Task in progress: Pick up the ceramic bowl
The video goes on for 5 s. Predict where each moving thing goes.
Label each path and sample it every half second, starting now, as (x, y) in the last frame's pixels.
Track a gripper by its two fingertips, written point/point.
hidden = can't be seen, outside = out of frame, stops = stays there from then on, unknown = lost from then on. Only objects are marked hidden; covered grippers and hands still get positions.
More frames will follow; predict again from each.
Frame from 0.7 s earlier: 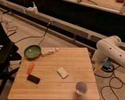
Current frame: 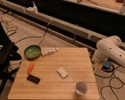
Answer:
robot's right gripper: (97, 71)/(93, 59) (97, 71)/(93, 59) (96, 70)/(93, 58) (80, 60)/(77, 50) (71, 59)/(68, 48) (69, 60)/(65, 49) (60, 60)/(56, 50) (49, 60)/(46, 50) (50, 60)/(46, 50) (44, 61)/(39, 52) (39, 59)/(34, 50)

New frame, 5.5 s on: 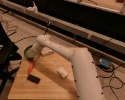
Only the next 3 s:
green ceramic bowl: (33, 52) (33, 52) (33, 52) (33, 52) (32, 50) (31, 48) (30, 46)
robot's right gripper: (35, 60)/(29, 52) (35, 60)/(30, 52) (37, 61)/(32, 53) (37, 60)/(34, 55) (35, 57)/(34, 57) (34, 56)/(34, 55) (33, 50)/(32, 49)

